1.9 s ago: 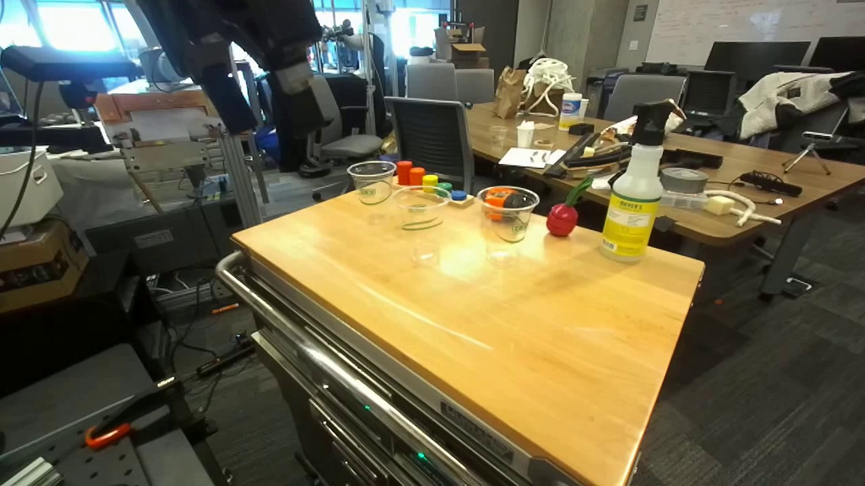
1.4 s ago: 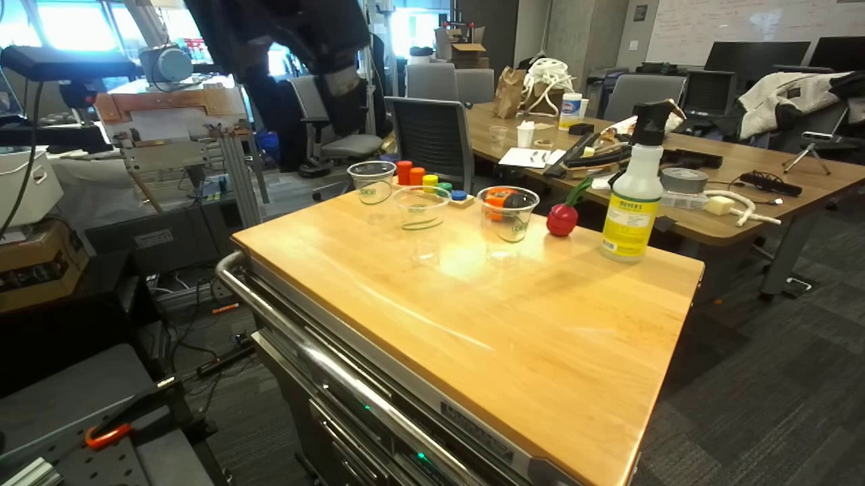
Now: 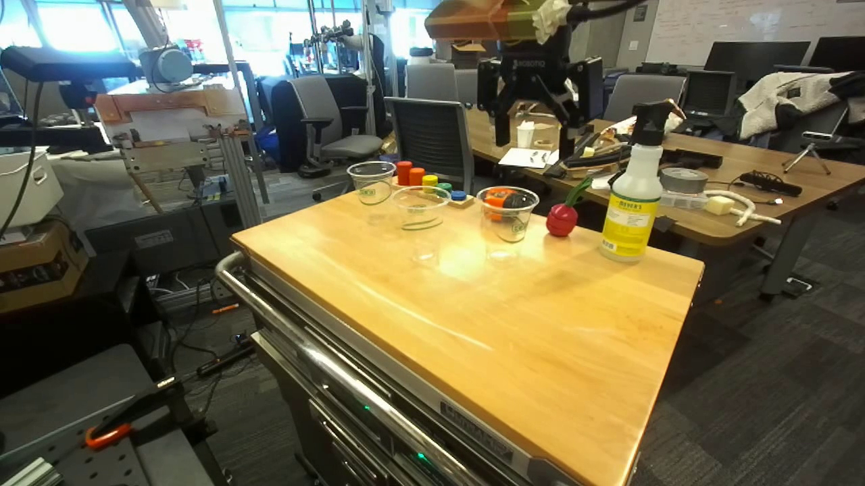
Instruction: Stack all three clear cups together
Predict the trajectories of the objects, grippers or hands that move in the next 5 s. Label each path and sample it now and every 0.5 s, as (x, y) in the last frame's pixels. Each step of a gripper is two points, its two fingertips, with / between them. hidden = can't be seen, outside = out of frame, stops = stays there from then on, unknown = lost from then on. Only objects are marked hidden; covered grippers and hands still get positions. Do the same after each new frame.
clear plastic cup: (507, 224) (507, 224) (507, 224) (508, 224) (504, 224) (499, 225) (485, 163) (465, 118) (426, 144) (411, 161) (411, 175)
gripper: (565, 157)/(506, 147) (570, 194)/(518, 178) (572, 217)/(521, 200) (560, 231)/(528, 218) (529, 213)/(526, 212) (526, 213)/(523, 211) (534, 139)/(531, 137) (492, 99)/(489, 97) (451, 129)/(448, 127) (435, 146)/(431, 145) (433, 150)/(430, 149)

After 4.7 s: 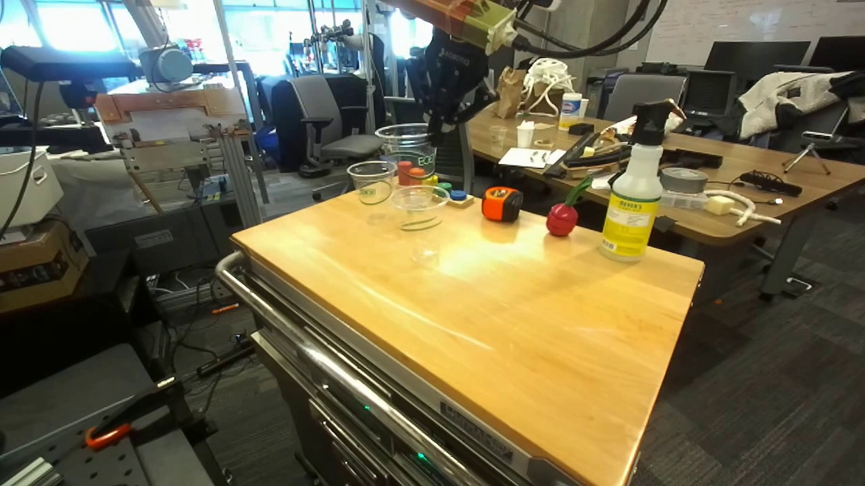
clear plastic cup: (411, 165) (412, 184) (413, 203) (418, 221) (418, 221) (418, 221) (418, 221) (418, 221) (419, 222) (420, 219) (414, 163)
clear plastic cup: (423, 225) (421, 225) (419, 225) (419, 225) (419, 225) (419, 225) (419, 225) (419, 225) (420, 226) (421, 224) (415, 168)
gripper: (436, 148)/(432, 146) (437, 155)/(434, 153) (436, 190)/(433, 188) (454, 189)/(422, 175) (481, 189)/(425, 174) (475, 203)/(420, 188) (469, 214)/(415, 198) (454, 233)/(409, 218) (447, 235)/(431, 231) (442, 228)/(439, 227) (439, 167)/(436, 166)

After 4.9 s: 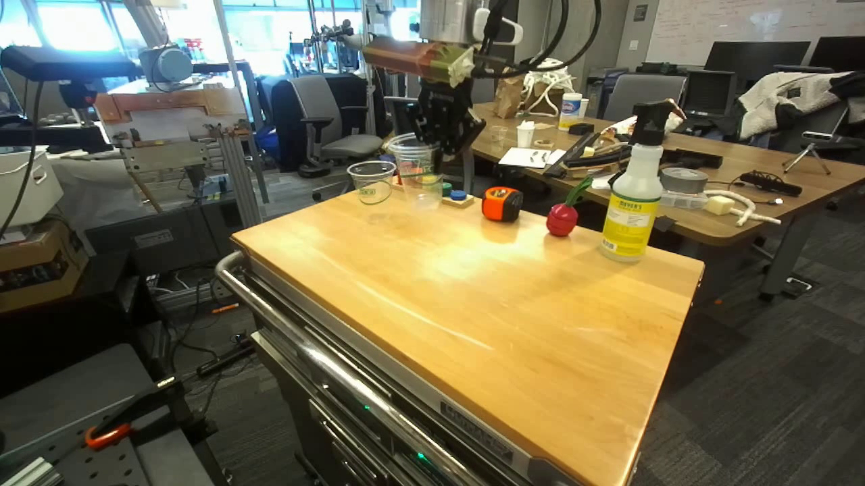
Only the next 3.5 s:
clear plastic cup: (418, 169) (391, 127) (366, 121) (366, 138) (369, 158) (379, 189) stops
clear plastic cup: (419, 174) (392, 131) (367, 125) (367, 142) (371, 162) (379, 192) stops
gripper: (441, 177)/(438, 176) (412, 128)/(410, 128) (384, 122)/(382, 121) (384, 140)/(382, 139) (388, 156)/(386, 156) (398, 159)/(376, 154) (426, 137)/(384, 133) (476, 91)/(423, 96)

